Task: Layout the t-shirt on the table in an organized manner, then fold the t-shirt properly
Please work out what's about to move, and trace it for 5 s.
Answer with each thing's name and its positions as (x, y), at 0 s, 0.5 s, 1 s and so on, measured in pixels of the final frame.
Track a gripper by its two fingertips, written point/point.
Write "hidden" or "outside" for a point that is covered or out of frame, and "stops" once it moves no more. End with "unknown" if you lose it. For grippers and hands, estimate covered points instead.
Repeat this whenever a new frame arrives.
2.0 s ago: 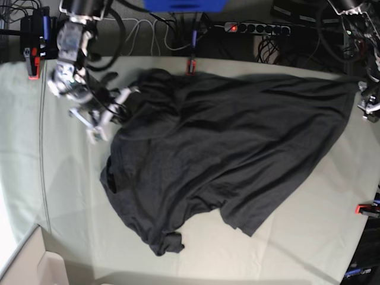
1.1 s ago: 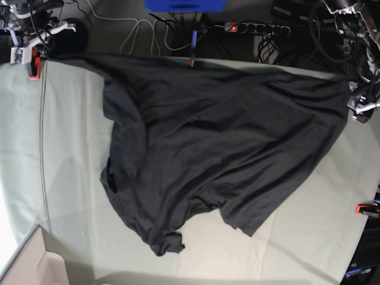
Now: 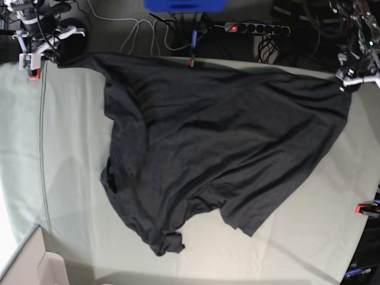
dark grey t-shirt: (209, 140) (210, 143) (199, 160) (182, 207) (166, 250) (161, 259) (178, 227) (191, 191) (198, 178) (199, 168) (199, 159)
robot's left gripper: (356, 78)/(349, 90) (365, 95)/(365, 95) (370, 166)/(369, 167) (324, 281)/(323, 282) outside outside (341, 260)/(340, 261) (324, 147)/(324, 148) (365, 133)/(364, 134) (354, 103)/(353, 103) (350, 96)/(350, 97)
robot's right gripper: (60, 58)/(59, 58) (55, 70)/(54, 70) (27, 153)/(26, 153) (17, 272)/(17, 272) outside outside (12, 231)/(12, 231) (58, 140)/(57, 140) (33, 114)/(33, 113) (28, 86)/(28, 86) (22, 61)/(21, 61)

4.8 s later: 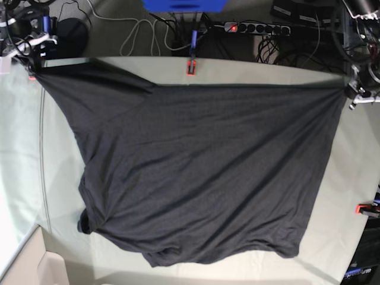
dark grey t-shirt: (199, 162) (199, 155) (197, 147) (197, 145) (198, 153) (198, 164) (198, 171) (197, 174) stops
robot's left gripper: (350, 95)/(349, 96) (350, 91)/(350, 92) (359, 86)/(359, 87) (357, 87)/(357, 88) (362, 101)/(362, 102) (362, 118)/(361, 119) (341, 154)/(341, 155) (349, 167)/(349, 168) (341, 158)/(340, 159) (332, 172)/(330, 176) (349, 129)/(338, 146)
robot's right gripper: (35, 68)/(35, 68) (28, 50)/(28, 50) (23, 44)/(22, 44) (28, 37)/(27, 37) (33, 68)/(33, 68) (36, 105)/(35, 105) (31, 141)/(31, 141) (34, 152)/(34, 152) (45, 156)/(45, 156) (48, 152)/(39, 150) (47, 122)/(33, 120)

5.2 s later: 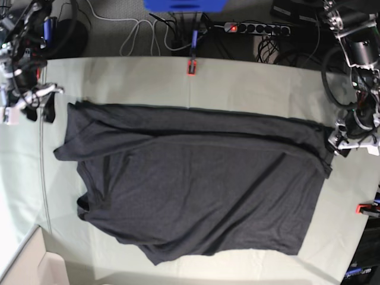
dark grey t-shirt: (197, 176) (197, 175) (198, 175) (198, 175) (195, 166) (199, 144) (200, 137) stops
robot's left gripper: (342, 130)/(331, 147) (338, 139)/(337, 140) (349, 138)/(348, 139) (349, 138)/(349, 139) (358, 141)/(357, 142) (367, 110)/(366, 111) (366, 105)/(366, 106) (368, 96)/(364, 102) (374, 97)/(364, 113) (375, 102)/(365, 118) (375, 101)/(365, 117)
robot's right gripper: (52, 118)/(37, 117) (54, 109)/(40, 108) (82, 106)/(66, 105) (81, 110)/(67, 108) (56, 92)/(54, 92) (53, 54)/(52, 54) (65, 46)/(63, 46) (65, 44)/(53, 43) (44, 55)/(31, 53) (78, 72)/(64, 72) (82, 71)/(70, 70)

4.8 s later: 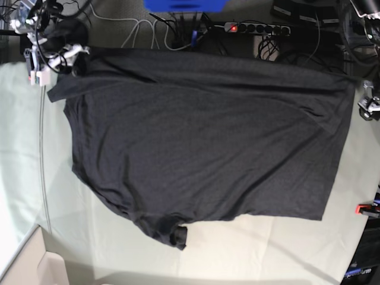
robot's left gripper: (375, 101)/(365, 117) (375, 101)/(365, 118) (375, 101)/(365, 118) (375, 102)/(365, 118) outside/(371, 136) (374, 179)/(361, 195) (363, 194)/(345, 205) (357, 195)/(338, 204) (349, 181)/(331, 189) (345, 179)/(326, 187) (344, 169)/(326, 177)
robot's right gripper: (82, 71)/(70, 69) (80, 77)/(75, 76) (96, 97)/(92, 97) (105, 118)/(101, 118) (86, 113)/(76, 113) (78, 158)/(64, 158) (103, 192)/(90, 194) (105, 190)/(91, 191) (100, 188)/(86, 188) (99, 180)/(97, 181) (99, 178)/(97, 178)

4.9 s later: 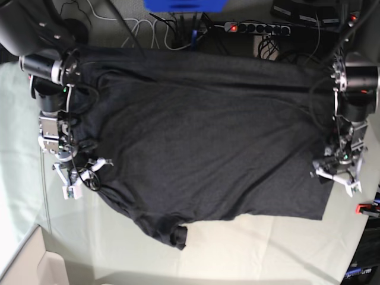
dark grey t-shirt: (201, 135) (201, 135) (201, 135) (201, 135) (201, 135) (201, 135) (202, 135) (201, 134) (200, 133) (198, 126) (195, 118)
robot's left gripper: (344, 170)/(326, 179) (329, 174)/(323, 176) (325, 175)/(325, 175) (348, 166)/(328, 176) (333, 171)/(323, 175) (326, 173)/(325, 173) (326, 186)/(325, 186) (334, 181)/(333, 182) (336, 181)/(335, 181) (337, 180)/(336, 180) (346, 175)/(345, 176)
robot's right gripper: (99, 180)/(97, 180) (99, 178)/(97, 178) (99, 178)/(97, 178) (99, 178)/(97, 178) (99, 178)/(97, 178) (99, 178)/(97, 178) (100, 175)/(98, 175) (92, 182)/(90, 182) (79, 161)/(77, 161) (57, 141)/(55, 141) (54, 138)/(52, 139)

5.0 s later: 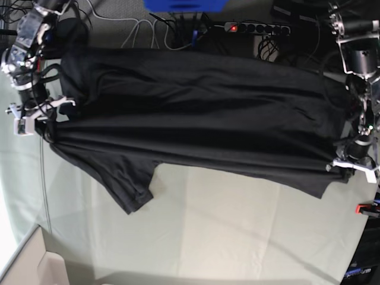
dark grey t-shirt: (195, 118) (198, 117) (196, 114) (191, 109) (187, 104) (187, 104) (187, 104) (188, 103) (188, 103) (190, 102) (192, 101)
robot's left gripper: (346, 176)/(345, 177) (347, 186)/(346, 186) (360, 175)/(359, 176) (368, 157)/(367, 158) (354, 131)/(353, 132) (351, 113)/(350, 113) (347, 101)/(346, 102) (352, 99)/(343, 105) stops
robot's right gripper: (53, 139)/(51, 139) (73, 144)/(71, 145) (70, 127)/(68, 128) (70, 103)/(68, 104) (72, 83)/(70, 83) (71, 80)/(69, 80) (73, 76)/(70, 77) (53, 93)/(35, 95) (101, 176)/(84, 178) (110, 166)/(94, 168) (98, 173)/(97, 173)

